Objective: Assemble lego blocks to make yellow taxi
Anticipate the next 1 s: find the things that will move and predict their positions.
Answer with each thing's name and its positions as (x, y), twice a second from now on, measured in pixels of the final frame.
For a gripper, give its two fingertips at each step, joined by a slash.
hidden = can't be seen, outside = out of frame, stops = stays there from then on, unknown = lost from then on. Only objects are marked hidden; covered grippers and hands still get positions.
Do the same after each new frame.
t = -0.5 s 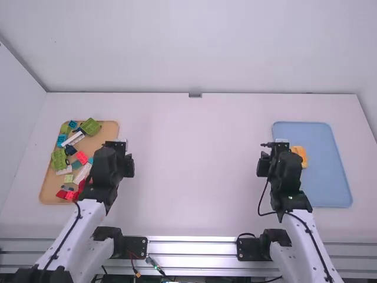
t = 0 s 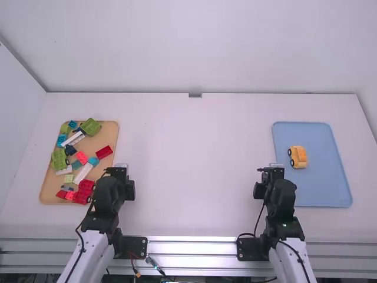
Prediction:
robot's left gripper: (128, 177)/(128, 177) (126, 171)/(126, 171) (123, 165)/(123, 165)
robot's right gripper: (263, 173)/(263, 173) (265, 169)/(265, 169) (269, 164)/(269, 164)

